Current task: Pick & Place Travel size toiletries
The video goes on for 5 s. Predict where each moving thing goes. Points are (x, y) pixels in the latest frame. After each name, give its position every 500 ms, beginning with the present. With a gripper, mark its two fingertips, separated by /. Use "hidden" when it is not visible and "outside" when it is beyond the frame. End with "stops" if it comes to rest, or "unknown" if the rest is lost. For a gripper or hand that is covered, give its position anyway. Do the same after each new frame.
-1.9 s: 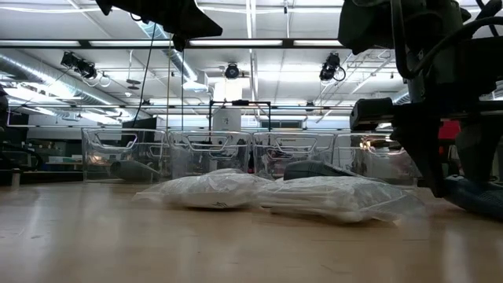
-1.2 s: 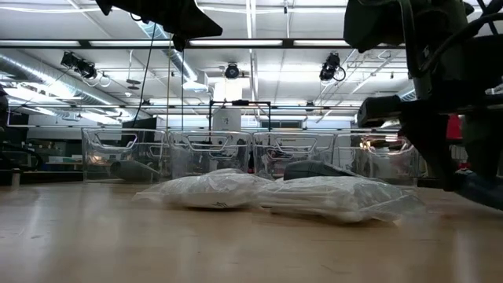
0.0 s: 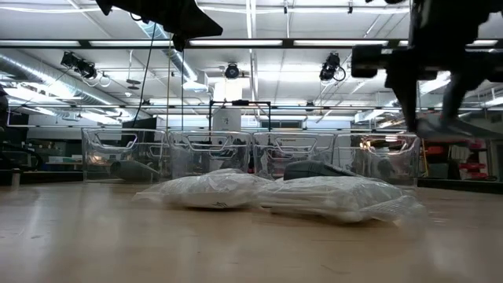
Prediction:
dark blue toiletry tube: (454, 130) (379, 95) (339, 76) (299, 56) (278, 56) (286, 74) (287, 88) (287, 107) (287, 121) (288, 122) hidden
robot's right gripper: (439, 134)/(412, 132) (393, 106)/(373, 102) (320, 70)/(311, 67) (293, 54)/(290, 53) (291, 69)/(292, 66) (300, 85)/(303, 82) (301, 94)/(304, 92) (300, 123)/(302, 121) (303, 126)/(305, 123) stops

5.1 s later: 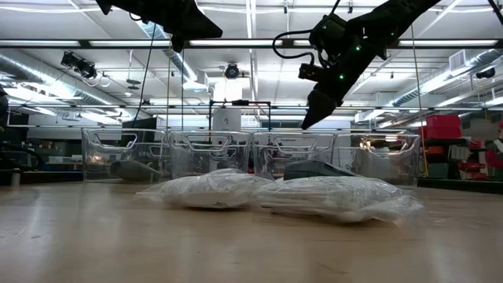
robot's right gripper: (303, 127)/(308, 122) (301, 114)/(303, 110) (295, 97)/(296, 96) (289, 79)/(288, 80) (299, 60)/(297, 61) (317, 53)/(317, 53) (387, 32)/(386, 32) (476, 39)/(475, 40) outside outside outside

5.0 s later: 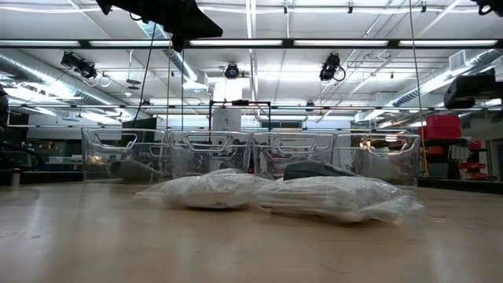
robot's right gripper: outside outside outside outside outside outside outside outside outside outside (491, 116)/(480, 116)

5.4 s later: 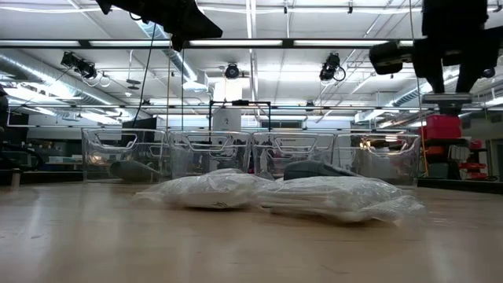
dark disposable razor: (448, 102) (413, 99) (391, 87) (377, 70) (364, 53) (363, 68) (365, 77) (374, 105) (375, 122) (370, 127) (366, 135)
robot's right gripper: (453, 113)/(444, 113) (412, 107)/(405, 108) (386, 97)/(382, 99) (371, 72)/(368, 74) (360, 54)/(360, 55) (359, 68)/(360, 69) (363, 76)/(365, 76) (371, 102)/(372, 102) (377, 126)/(378, 126) (360, 113)/(361, 113) (362, 137)/(364, 136)

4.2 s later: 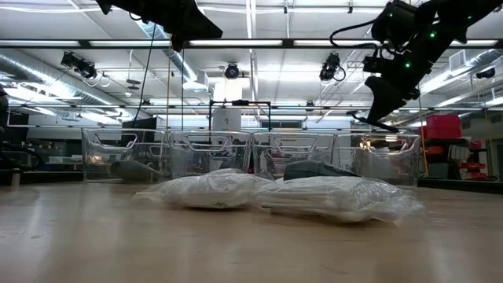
dark disposable razor: (373, 123) (368, 130) (364, 138) (364, 140) hidden hidden hidden hidden hidden hidden hidden
robot's right gripper: (370, 121)/(371, 121) (359, 119)/(361, 119) (362, 138)/(364, 138) (360, 138)/(364, 137) (356, 135)/(366, 134) (337, 103)/(345, 105) (326, 88)/(332, 93) (325, 65)/(327, 75) (330, 33)/(325, 50) outside/(312, 8) (302, 2)/(297, 25)

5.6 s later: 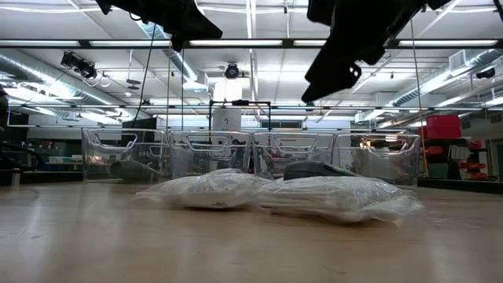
gray deodorant stick: (322, 175) (322, 175) (322, 175) (322, 175) (318, 157) (314, 140) (301, 113) (282, 63) (274, 19) (269, 4) (269, 2)
robot's left gripper: (221, 35)/(221, 34) (221, 36)/(221, 35) (220, 38)/(221, 36) (220, 39)/(220, 38) (220, 39)/(220, 38) (220, 39)/(220, 38) (220, 39)/(220, 38) (220, 38)/(220, 37) (226, 14)/(226, 12) outside (229, 1)/outside
robot's right gripper: (307, 84)/(304, 102) (313, 155)/(311, 159) (322, 189)/(319, 188) (322, 190)/(319, 188) (322, 189)/(319, 188) (300, 145)/(300, 152) (293, 124)/(293, 135) (269, 55)/(276, 71) (262, 1)/(271, 19) outside outside

